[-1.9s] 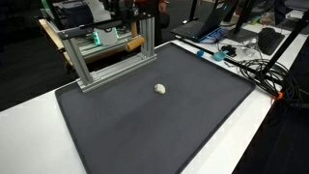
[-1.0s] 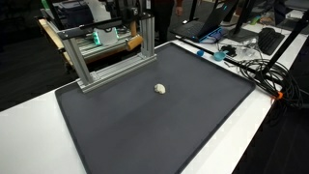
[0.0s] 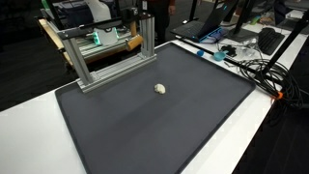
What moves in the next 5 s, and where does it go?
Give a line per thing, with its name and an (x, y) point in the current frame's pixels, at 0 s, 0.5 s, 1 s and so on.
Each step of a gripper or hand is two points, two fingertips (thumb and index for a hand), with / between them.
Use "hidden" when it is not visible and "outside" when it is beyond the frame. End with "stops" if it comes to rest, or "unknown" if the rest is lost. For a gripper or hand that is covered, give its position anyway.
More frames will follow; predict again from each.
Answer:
human hand: (169, 13)/(171, 15) (167, 11)/(169, 14) (168, 13)/(170, 15) (167, 11)/(169, 13) (160, 9)/(162, 12) (166, 14)/(168, 17) (168, 16)/(171, 19) (169, 17)/(172, 20) stops
gripper: outside outside outside (128, 1)/outside (126, 1)/outside (126, 3)/outside (126, 3)/outside (125, 5)/(136, 2) (125, 9)/(137, 5) (126, 6)/(139, 2) (128, 11)/(141, 7)

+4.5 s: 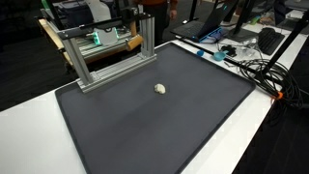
human hand: (170, 17)/(172, 20) (171, 17)/(173, 20) (171, 17)/(173, 20) (171, 17)/(173, 20) (172, 17)/(174, 20) (176, 19)/(178, 21) stops
gripper: (127, 6)/(140, 2) (128, 11)/(141, 8) (126, 13)/(138, 10) (125, 13)/(134, 10) (126, 12)/(133, 9) (123, 6)/(132, 4) (125, 7)/(135, 6) (127, 8)/(142, 5) (123, 12)/(139, 8) (121, 13)/(138, 8) (117, 9)/(135, 6)

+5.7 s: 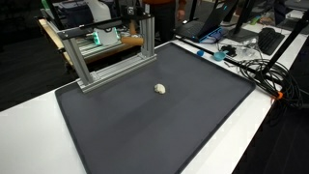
human hand: (177, 18)/(180, 21) (186, 19)/(188, 22) (186, 19)/(189, 22) (185, 18)/(187, 21) stops
gripper: outside outside outside outside outside outside (124, 4)/(144, 5) (124, 4)/(144, 5) (122, 5)/(141, 7) stops

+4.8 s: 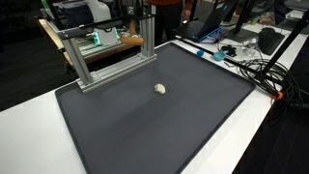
wooden roller with black grip block: (132, 29) (132, 29) (132, 29) (132, 29) (133, 29) (133, 29) (139, 26) (152, 20) (160, 18) (157, 23) (157, 26)
human hand: (183, 17)/(185, 20) (183, 17)/(185, 20) (183, 17)/(185, 20) (183, 17)/(185, 20) (183, 17)/(185, 20) (183, 17)/(185, 20) (181, 16)/(184, 19) (177, 13)/(180, 16) (175, 11)/(177, 14) outside outside
gripper: (121, 5)/(141, 7) (121, 9)/(138, 11) (121, 9)/(138, 11) (125, 10)/(136, 11) (127, 10)/(136, 10) (126, 10)/(136, 10) (129, 7)/(139, 6) outside outside (147, 5)/(158, 1) (147, 7)/(158, 3)

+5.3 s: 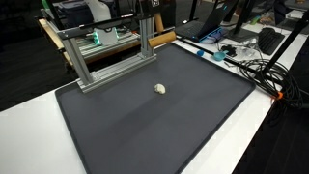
wooden roller with black grip block: (159, 24) (165, 37) (171, 50) (166, 57) (159, 63) (161, 65) (161, 68) (161, 71) (162, 74) (162, 75) (161, 71)
gripper: (148, 5)/(159, 0) (152, 7)/(164, 2) (169, 28)/(180, 26) (157, 37)/(168, 37) (154, 46)/(165, 45) (157, 48)/(167, 48) (156, 50)/(166, 50) (158, 55)/(168, 54) (160, 57)/(170, 57) (159, 60)/(170, 60) (153, 52)/(165, 51)

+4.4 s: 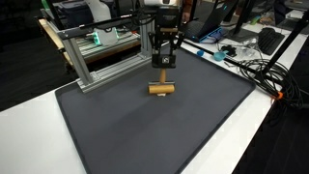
wooden roller with black grip block: (163, 76) (161, 72) (160, 69) (161, 73) (159, 74) (157, 71) (159, 63) (167, 47) (171, 60) (167, 67) (161, 68)
gripper: (160, 59)/(170, 59) (155, 55)/(167, 54) (155, 49)/(166, 48) (158, 58)/(167, 57) (156, 58)/(165, 57) (154, 56)/(163, 56) (154, 50)/(164, 48) (162, 24)/(170, 22) (173, 42)/(177, 40) (169, 47)/(171, 45) (160, 49)/(158, 46)

